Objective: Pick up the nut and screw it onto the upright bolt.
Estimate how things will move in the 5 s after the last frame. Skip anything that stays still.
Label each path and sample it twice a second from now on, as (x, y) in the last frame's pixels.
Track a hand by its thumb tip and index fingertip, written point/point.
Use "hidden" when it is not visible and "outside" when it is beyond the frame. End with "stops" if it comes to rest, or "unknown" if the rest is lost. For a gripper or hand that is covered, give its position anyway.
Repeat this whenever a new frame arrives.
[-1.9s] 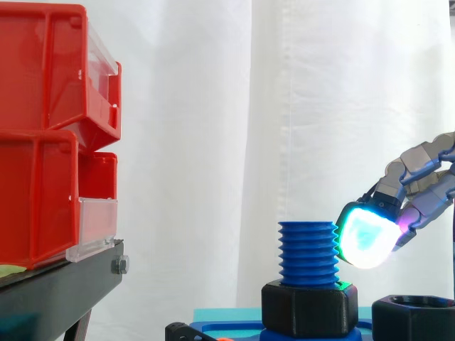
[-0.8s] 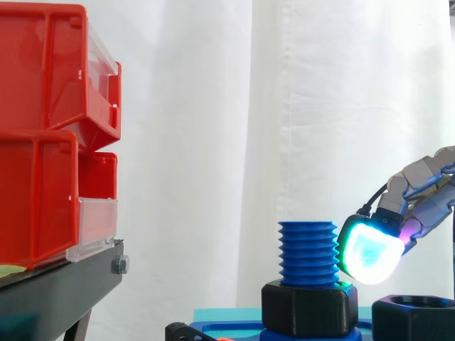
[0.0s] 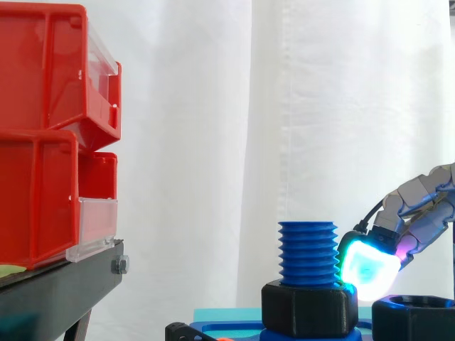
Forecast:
robot hand with glowing fingertips: (454, 254)/(364, 294) (454, 206)/(363, 242) (443, 180)/(371, 211) (440, 173)/(379, 200) (447, 195)/(388, 220) (454, 217)/(397, 239) (454, 241)/(398, 264) (454, 261)/(397, 284) (454, 271)/(392, 292) (454, 278)/(390, 299) (454, 295)/(402, 310)

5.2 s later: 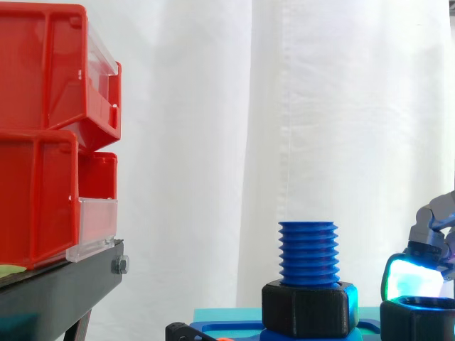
black hex nut: (427, 323) (432, 326) (446, 302) (451, 199) (385, 173) (320, 147) (299, 155) (308, 186) (300, 194) (302, 200) (308, 209)
robot hand with glowing fingertips: (454, 304)/(409, 315) (454, 316)/(419, 321) (454, 286)/(432, 296) (454, 182)/(433, 214) (402, 152)/(365, 191) (348, 123)/(297, 168) (333, 131)/(274, 175) (342, 164)/(282, 201) (334, 173)/(275, 209) (335, 179)/(276, 215) (342, 189)/(282, 225)

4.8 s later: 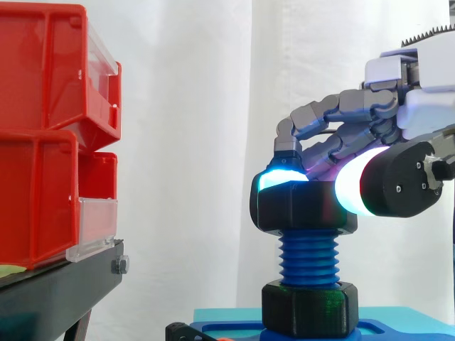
black hex nut: (307, 208) (309, 210) (309, 217) (309, 214) (307, 216) (305, 218) (305, 218) (305, 218) (306, 218) (310, 219) (316, 217)
robot hand with glowing fingertips: (341, 188)/(282, 224) (343, 191)/(283, 227) (346, 207)/(284, 241) (342, 200)/(284, 254) (338, 180)/(270, 254) (333, 160)/(258, 251) (327, 138)/(252, 236) (322, 116)/(247, 222) (317, 99)/(245, 210) (316, 105)/(256, 212) (321, 126)/(276, 224)

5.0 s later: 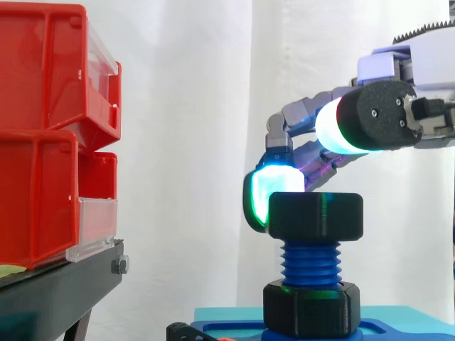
black hex nut: (316, 217) (309, 220) (309, 220) (309, 220) (309, 220) (309, 220) (312, 219) (308, 221) stops
robot hand with glowing fingertips: (321, 126)/(276, 224) (333, 173)/(308, 240) (311, 97)/(255, 188) (312, 70)/(238, 180) (321, 60)/(234, 188) (328, 64)/(239, 198) (326, 80)/(250, 205) (323, 108)/(282, 214) (324, 129)/(289, 227) (324, 128)/(272, 226) (324, 123)/(250, 220)

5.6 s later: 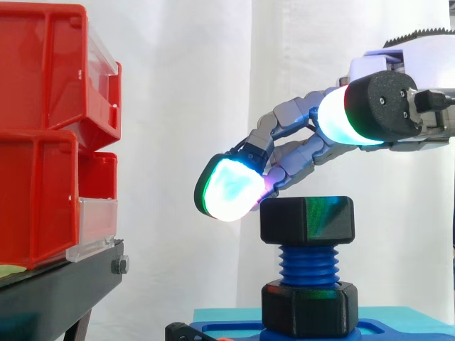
black hex nut: (307, 221) (306, 222) (311, 228) (315, 229) (312, 230) (309, 232) stops
robot hand with glowing fingertips: (323, 117)/(224, 214) (327, 125)/(236, 227) (347, 141)/(247, 236) (346, 148)/(269, 244) (336, 133)/(267, 228) (327, 118)/(266, 211) (320, 109)/(249, 199) (319, 111)/(229, 203) (332, 122)/(235, 217) (338, 128)/(243, 221) (337, 138)/(259, 225)

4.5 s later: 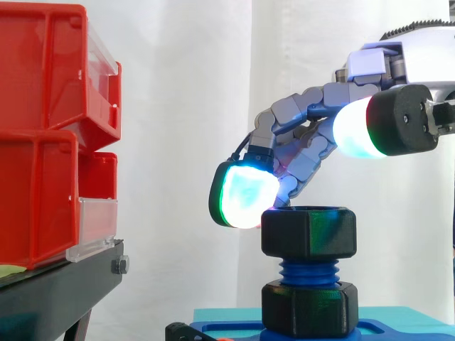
black hex nut: (309, 233) (310, 234) (309, 235) (309, 236) (309, 236) (309, 236) (311, 235) (318, 233) (312, 235) stops
robot hand with glowing fingertips: (338, 129)/(243, 221) (337, 139)/(261, 226) (335, 154)/(289, 236) (327, 150)/(273, 226) (317, 124)/(236, 199) (332, 109)/(226, 199) (335, 130)/(228, 219) (335, 173)/(244, 240) (328, 181)/(278, 253) (324, 173)/(304, 243) (314, 151)/(262, 226)

